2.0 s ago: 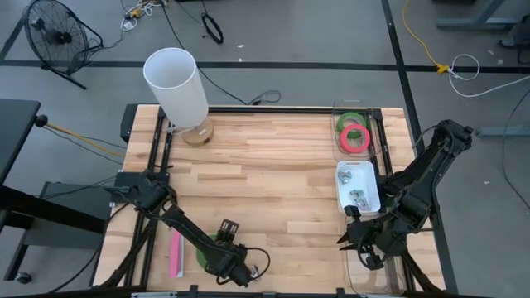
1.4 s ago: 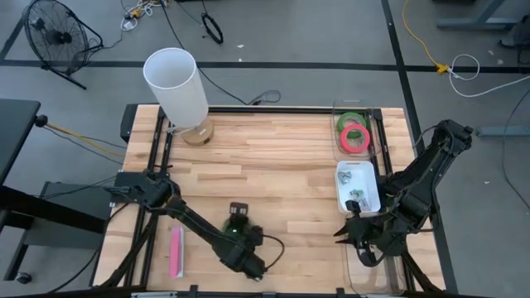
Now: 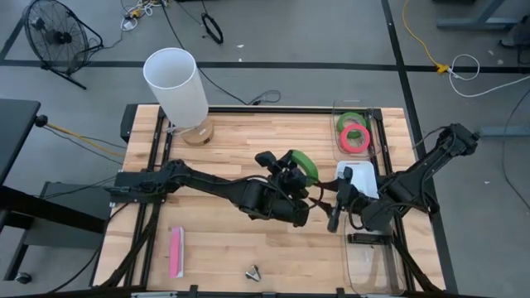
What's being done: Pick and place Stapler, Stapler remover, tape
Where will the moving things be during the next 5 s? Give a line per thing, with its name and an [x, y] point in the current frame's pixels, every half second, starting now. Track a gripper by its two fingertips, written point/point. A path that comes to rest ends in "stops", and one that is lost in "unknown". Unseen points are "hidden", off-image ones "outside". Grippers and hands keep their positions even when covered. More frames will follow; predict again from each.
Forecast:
green tape roll: [302, 168] [301, 169] [300, 171] [298, 166] [299, 170] [298, 170] [301, 164] [305, 156] [355, 134] [370, 127] [362, 123]
robot's left gripper: [293, 156]/[297, 160] [290, 156]/[293, 160] [290, 155]/[293, 159] [288, 153]/[291, 157] [288, 155]/[291, 159] [288, 155]/[291, 160] [288, 155]/[291, 159] [285, 157]/[290, 164] [268, 177]/[271, 187] [265, 193]/[268, 202] [260, 211]/[262, 221]
robot's right gripper: [308, 194]/[312, 182] [310, 209]/[311, 199] [309, 193]/[312, 184] [307, 185]/[311, 176] [308, 191]/[311, 182] [306, 190]/[310, 182] [302, 175]/[305, 169] [312, 165]/[314, 161] [361, 141]/[364, 138] [371, 132]/[375, 130] [361, 127]/[364, 124]

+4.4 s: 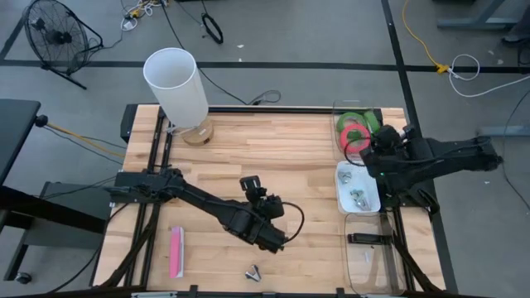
green tape roll: [371, 128] [364, 123] [357, 123] [355, 127] [356, 136] [357, 143] stops
small metal staple remover: [253, 273] [253, 273] hidden hidden hidden hidden [253, 273] [253, 273] hidden hidden [264, 236]
robot's left gripper: [266, 190]/[268, 198] [261, 209]/[263, 218] [258, 217]/[260, 227] [258, 217]/[260, 227] [257, 219]/[259, 228] [254, 225]/[255, 235] [239, 255]/[241, 260] [249, 275]/[250, 281] [248, 272]/[249, 284] [251, 272]/[251, 279] [255, 242]/[255, 244]
robot's right gripper: [372, 133]/[376, 131] [365, 128]/[369, 125] [364, 126]/[367, 124] [356, 132]/[370, 121] [353, 133]/[367, 121] [329, 171]/[335, 157] [334, 222]/[325, 205] [343, 244]/[327, 226] [345, 246]/[328, 228] [339, 242]/[325, 224] [325, 244]/[315, 225]

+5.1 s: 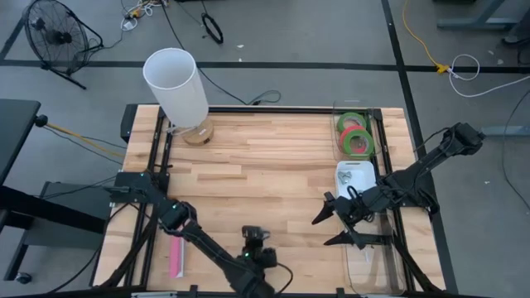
small metal staple remover: [264, 236] [288, 224] [305, 211] [303, 209] [302, 208] [309, 204] [331, 184] [350, 174] [355, 177] [352, 181] [349, 179]
robot's left gripper: [260, 236]/[260, 238] [287, 226]/[288, 228] [306, 214]/[306, 216] [305, 211]/[306, 213] [304, 206]/[305, 210] [302, 208]/[303, 212] [288, 216]/[290, 219] [263, 228]/[265, 233] [260, 234]/[261, 236] stops
robot's right gripper: [324, 244]/[313, 225] [315, 232]/[308, 212] [312, 230]/[306, 210] [307, 214]/[307, 213] [307, 212]/[307, 211] [313, 205]/[313, 205] [331, 189]/[331, 188] [357, 170]/[357, 169] [358, 175]/[358, 174] [357, 180]/[358, 176] [343, 196]/[342, 191]

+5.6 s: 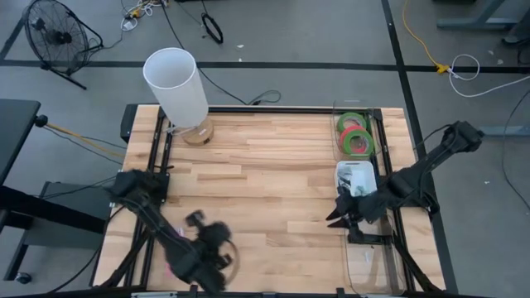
pink and white stapler: [176, 252] hidden hidden [176, 252] [176, 252] [177, 252] [183, 249] [216, 241] [268, 235] [293, 231] [302, 227]
robot's left gripper: [221, 230]/[221, 230] [177, 255]/[178, 256] [174, 257]/[178, 258] [160, 265]/[175, 269] [166, 266]/[182, 270] [173, 262]/[187, 267] [170, 258]/[177, 260] [203, 248]/[208, 254] [260, 234]/[262, 242] [283, 230]/[284, 239] [290, 222]/[291, 230]
robot's right gripper: [328, 225]/[327, 220] [325, 228]/[324, 222] [326, 230]/[325, 225] [327, 230]/[325, 225] [327, 230]/[325, 225] [327, 230]/[325, 225] [327, 230]/[325, 225] [321, 226]/[320, 220] [317, 232]/[315, 225] [315, 228]/[310, 211] [306, 236]/[301, 218]

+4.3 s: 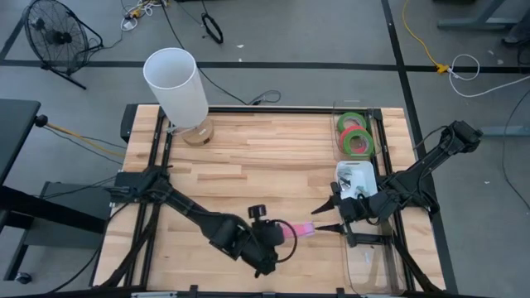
pink and white stapler: [289, 233] [300, 229] [305, 224] [317, 222] [329, 221] [349, 229] [371, 246] [375, 247] [373, 244] [371, 251] [366, 263]
robot's left gripper: [276, 232]/[278, 240] [288, 226]/[289, 234] [290, 222]/[291, 230] [290, 220]/[291, 228] [288, 213]/[291, 232] [280, 215]/[283, 233] stops
robot's right gripper: [315, 228]/[312, 216] [310, 233]/[305, 215] [302, 233]/[299, 217] [301, 229]/[300, 221] [321, 220]/[320, 212] [357, 231]/[353, 224] [378, 248]/[373, 242] [377, 244]/[374, 237] [377, 242]/[375, 236] [371, 248]/[370, 241] [377, 264]/[372, 245]

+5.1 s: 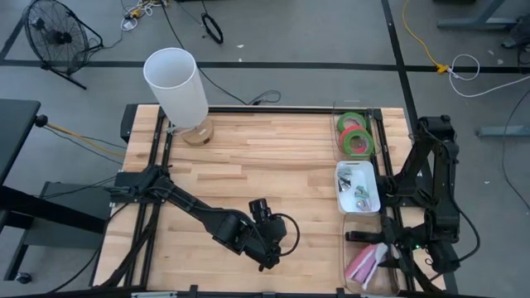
robot's left gripper: [278, 218]/[282, 236] [278, 217]/[282, 236] [294, 186]/[302, 202] [311, 186]/[321, 203] [315, 189]/[323, 207] [315, 189]/[323, 207] [316, 190]/[323, 207] [315, 189]/[323, 207] [316, 190]/[324, 208] [317, 188]/[324, 205] [319, 178]/[327, 194]
robot's right gripper: [377, 264]/[372, 244] [370, 245]/[366, 228] [357, 194]/[360, 176] [352, 197]/[354, 180] [359, 237]/[352, 218] [372, 254]/[358, 237] [336, 203]/[332, 184] [338, 183]/[336, 166] [336, 175]/[338, 161] [337, 166]/[340, 154] [337, 155]/[343, 144]

